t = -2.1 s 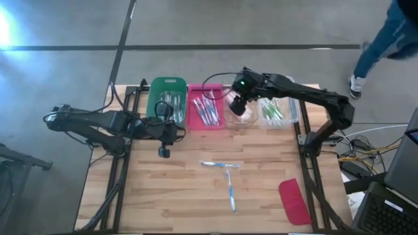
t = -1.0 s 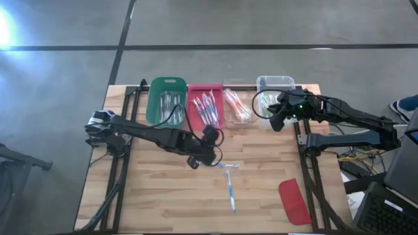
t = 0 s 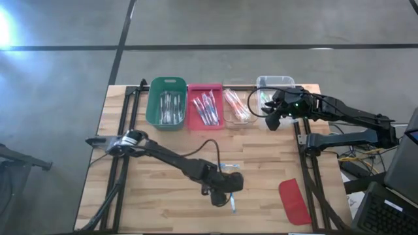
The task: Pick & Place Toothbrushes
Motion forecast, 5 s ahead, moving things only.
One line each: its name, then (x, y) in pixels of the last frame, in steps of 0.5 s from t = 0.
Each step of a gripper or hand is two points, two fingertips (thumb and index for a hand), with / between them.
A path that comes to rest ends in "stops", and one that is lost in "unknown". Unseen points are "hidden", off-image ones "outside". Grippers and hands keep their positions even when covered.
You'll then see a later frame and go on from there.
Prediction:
blue wrapped toothbrush: (231, 191) (229, 191) (228, 190) (226, 190) (222, 178) (218, 166) (214, 153) (211, 134) (208, 115) (206, 104) (206, 106)
robot's left gripper: (233, 190)/(227, 191) (234, 193)/(228, 194) (229, 189)/(224, 191) (218, 188)/(214, 190) (210, 186)/(208, 187) (209, 177)/(209, 178) (212, 153)/(212, 154) (212, 129)/(212, 129) (210, 105)/(210, 106) (207, 103)/(207, 103) (209, 106)/(208, 106)

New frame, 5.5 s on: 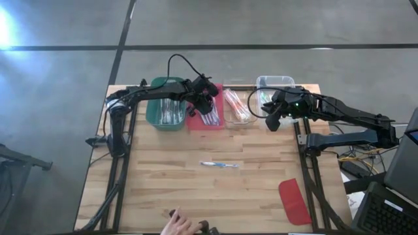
blue wrapped toothbrush: (219, 164) (219, 164) (219, 164) (219, 164) (219, 164) (219, 164) (225, 151) (231, 138) (236, 125) (237, 120) (238, 118)
robot's left gripper: (212, 103)/(209, 106) (215, 100)/(213, 103) (219, 130)/(218, 134) (220, 157)/(220, 162) (217, 163)/(217, 167) (216, 160)/(215, 164) (214, 161)/(214, 161) (231, 137)/(232, 138) (235, 126)/(235, 127) (235, 121)/(236, 122) (236, 121)/(236, 122)
robot's right gripper: (262, 108)/(263, 106) (262, 108)/(263, 107) (261, 109)/(263, 106) (261, 110)/(264, 106) (262, 111)/(265, 107) (262, 111)/(265, 107) (266, 112)/(267, 109) (268, 110)/(269, 109) (255, 117)/(255, 115) (247, 121)/(247, 114) (238, 121)/(237, 112)

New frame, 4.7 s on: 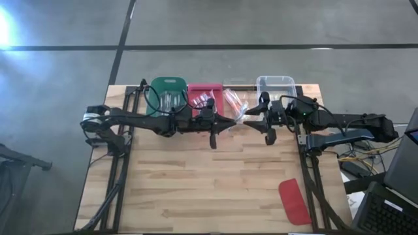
blue wrapped toothbrush: (238, 118) (238, 118) (245, 121) (251, 123) (247, 127) (240, 130) (234, 130) (233, 131) (230, 128) (225, 121) (213, 97)
robot's left gripper: (235, 121)/(236, 122) (236, 121)/(236, 122) (236, 121)/(236, 123) (234, 121)/(234, 129) (237, 138)/(234, 135) (238, 139)/(235, 136) (238, 137)/(235, 134) (236, 136)/(236, 135) (236, 135)/(235, 135) (230, 127)/(229, 126) (220, 100)/(219, 100)
robot's right gripper: (244, 121)/(243, 113) (235, 120)/(234, 113) (236, 117)/(236, 116) (250, 121)/(250, 121) (248, 128)/(248, 128) (238, 127)/(238, 127) (231, 127)/(231, 126) (230, 126)/(230, 126) (233, 127)/(231, 123) (249, 120)/(247, 115) (261, 117)/(258, 111)

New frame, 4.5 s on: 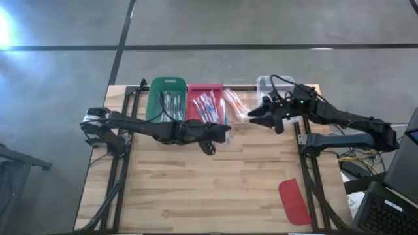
blue wrapped toothbrush: (225, 121) (213, 97) (202, 93) (205, 102) (208, 107) stops
human hand: outside outside (171, 233)/(161, 228) (193, 232)/(172, 221) (198, 230)/(181, 219) (205, 230)/(185, 219) (204, 232)/(182, 223) outside outside outside outside
robot's left gripper: (230, 127)/(229, 126) (220, 100)/(219, 100) (206, 90)/(206, 90) (205, 98)/(205, 98) (206, 107)/(205, 107) (208, 109)/(207, 110) (210, 108)/(206, 111) (223, 109)/(223, 110) (208, 129)/(208, 129) (173, 131)/(173, 131) (165, 132)/(165, 132)
robot's right gripper: (249, 120)/(247, 115) (261, 117)/(258, 111) (260, 114)/(258, 109) (260, 113)/(259, 108) (259, 116)/(258, 112) (259, 117)/(258, 114) (259, 117)/(258, 115) (256, 112)/(255, 111) (240, 126)/(240, 126) (258, 131)/(258, 131) (263, 136)/(263, 136)

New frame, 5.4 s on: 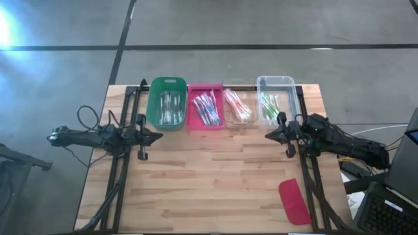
robot's right gripper: (265, 136)/(265, 136) (264, 126)/(264, 126) (263, 130)/(263, 130) (262, 134)/(262, 134) stops

